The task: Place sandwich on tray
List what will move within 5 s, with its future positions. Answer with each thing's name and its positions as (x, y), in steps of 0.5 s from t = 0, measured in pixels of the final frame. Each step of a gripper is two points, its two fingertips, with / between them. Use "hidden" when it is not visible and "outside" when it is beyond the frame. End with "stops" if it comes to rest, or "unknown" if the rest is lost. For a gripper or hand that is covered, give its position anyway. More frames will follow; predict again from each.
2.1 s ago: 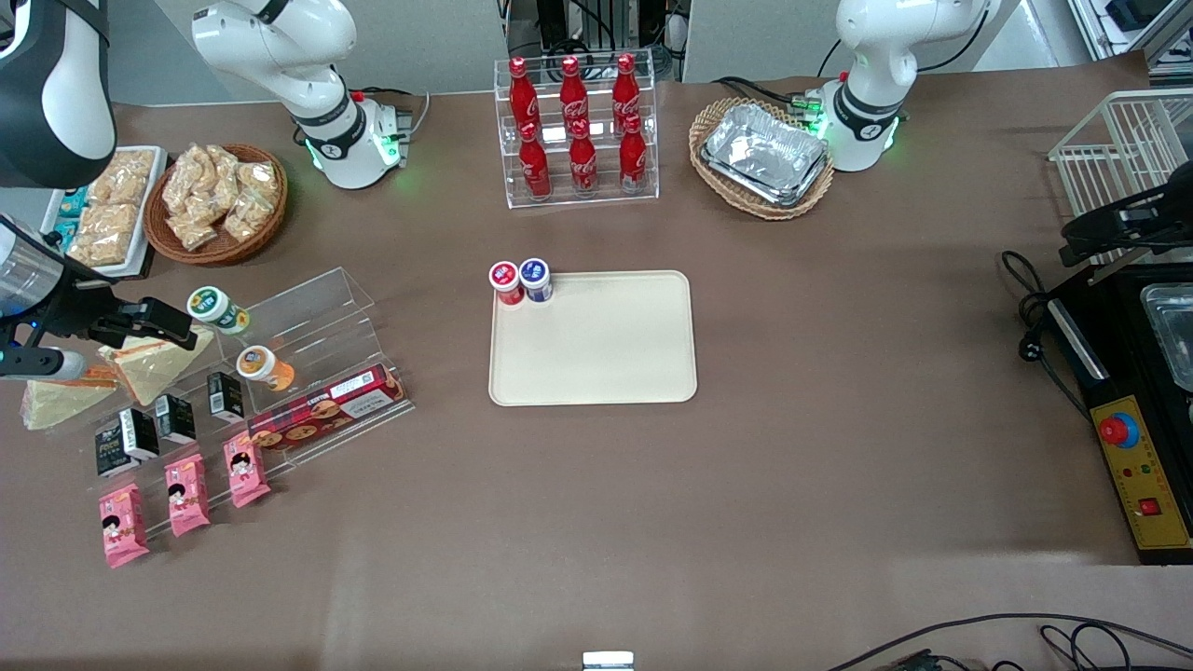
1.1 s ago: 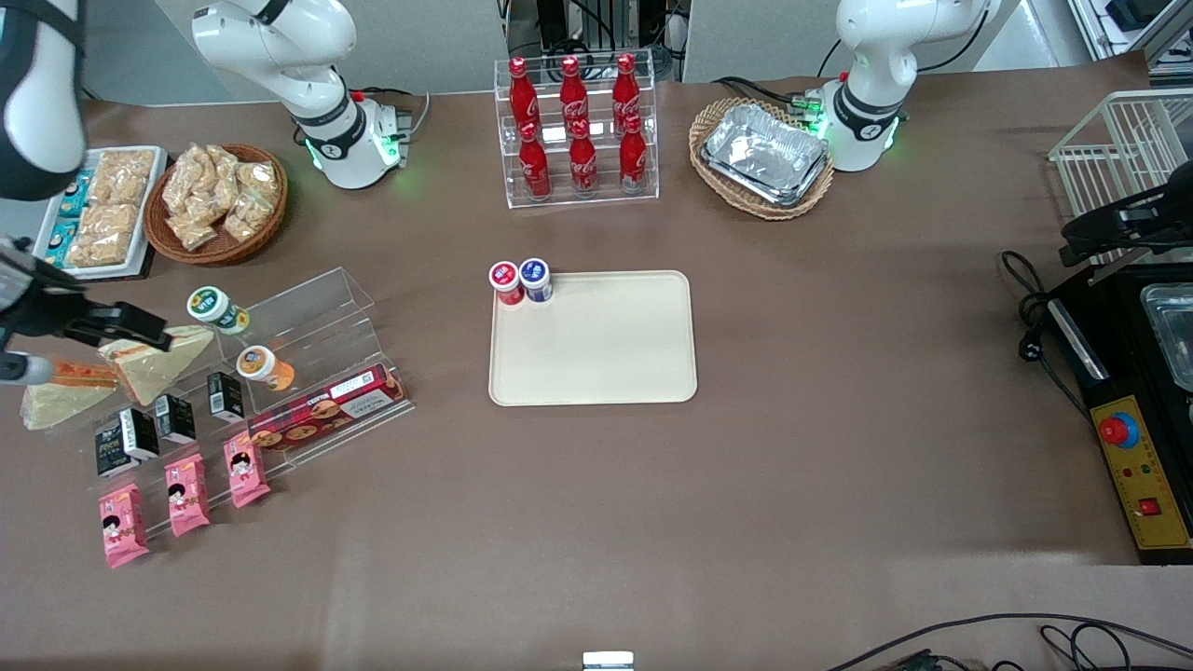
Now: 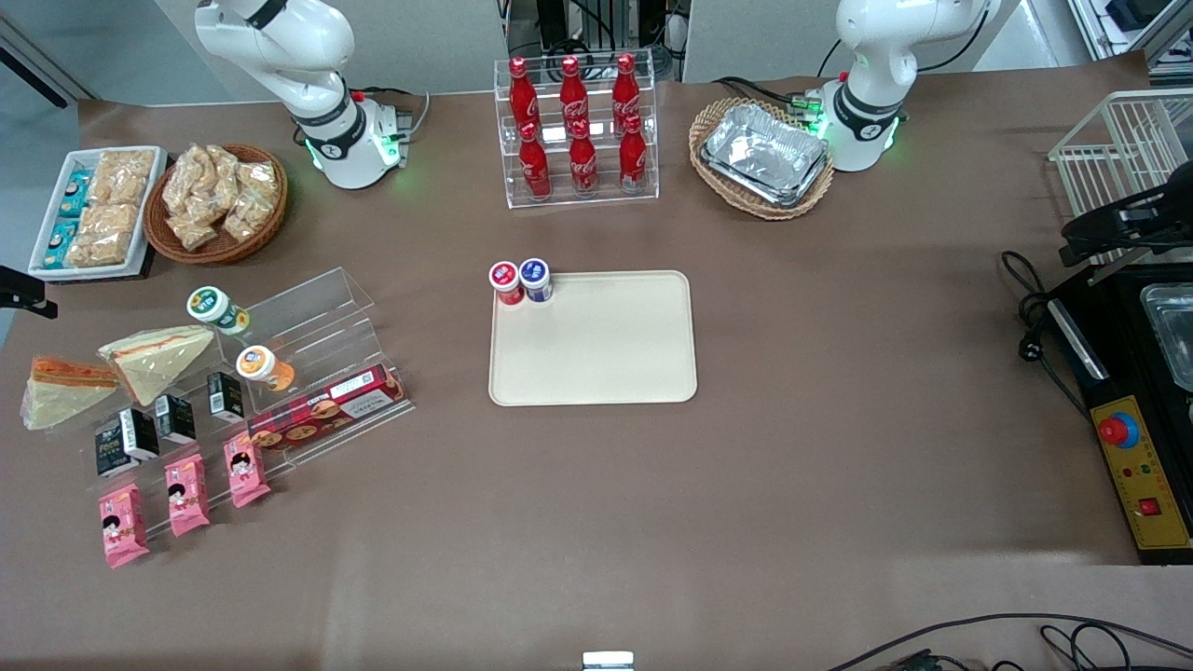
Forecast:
gripper: outside/(55, 312) outside/(50, 325) outside/(23, 335) (11, 311)/(37, 348) (17, 333)/(42, 371) (23, 355)/(45, 393) (25, 367)/(45, 405) (35, 369)/(53, 407) (59, 383)/(68, 401) (42, 380)/(52, 394) (28, 374)/(42, 380)

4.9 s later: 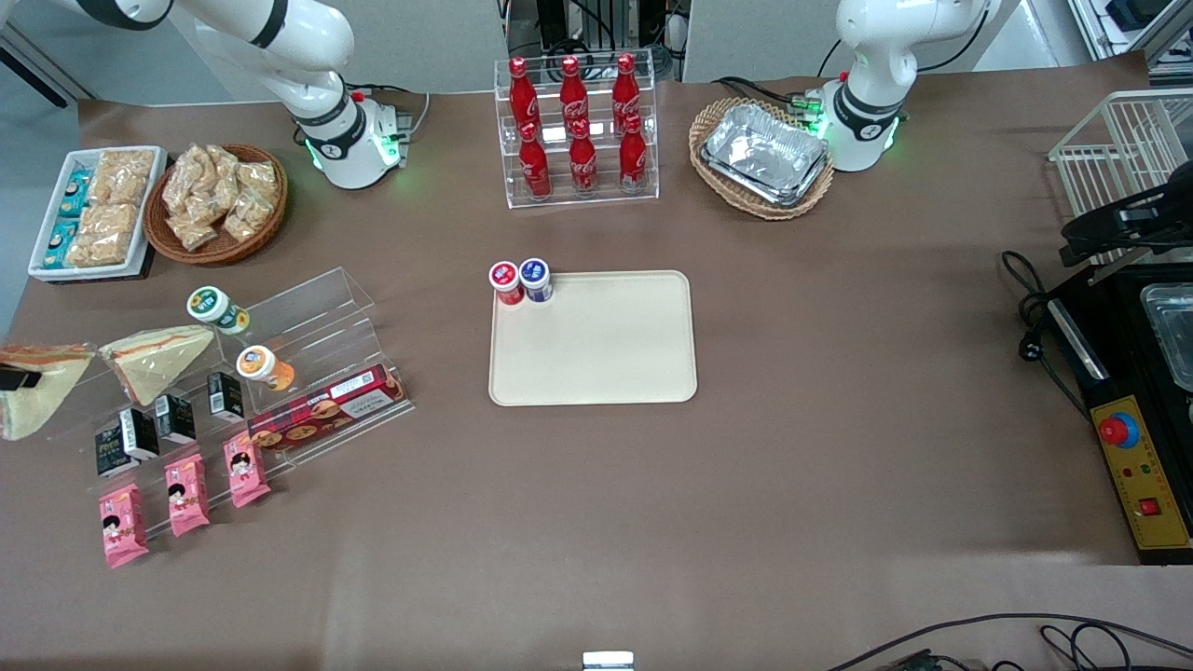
wrapped triangular sandwich with orange filling: (39, 386) (139, 395) (266, 378) (390, 359) (499, 336) (563, 334) (568, 348) (572, 359) (576, 366) stops
gripper: (25, 375)/(39, 381) (117, 380)/(135, 379) (230, 374)/(248, 364) (359, 339)/(373, 324) (465, 316)/(474, 299) (554, 312)/(559, 296) (558, 342)/(563, 327) (563, 362)/(567, 348) (565, 368)/(569, 352) (569, 377)/(575, 350) (566, 390)/(580, 344)

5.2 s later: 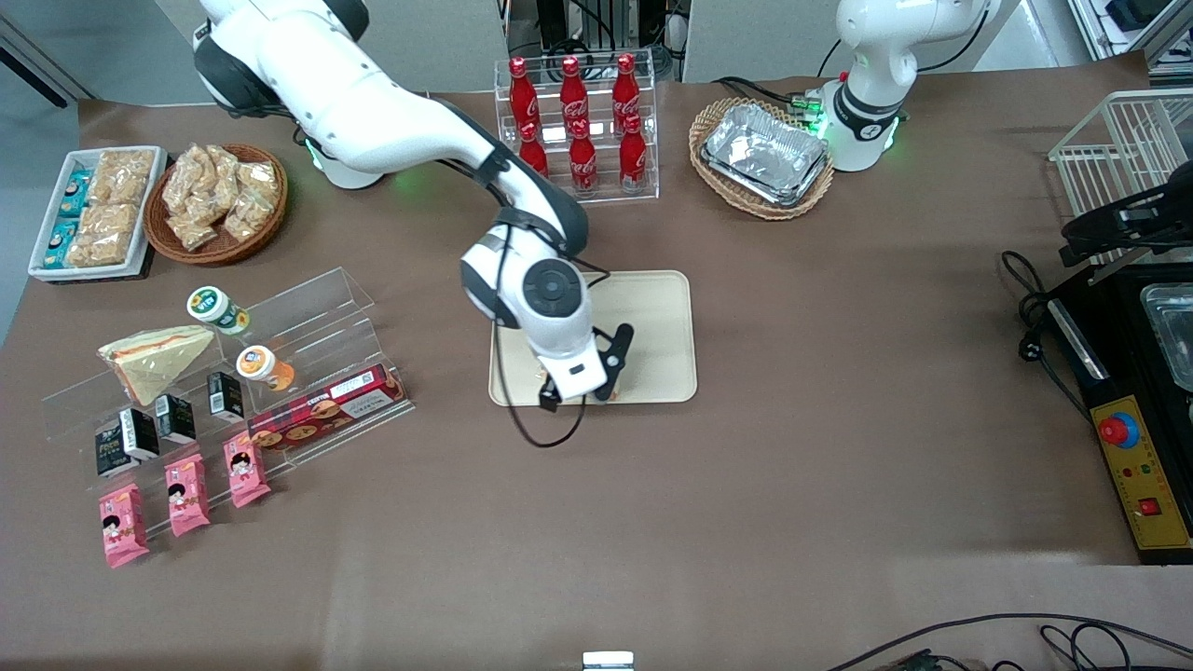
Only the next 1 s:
gripper: (559, 398)/(577, 352) (479, 409)/(514, 360) (352, 398)/(404, 353)

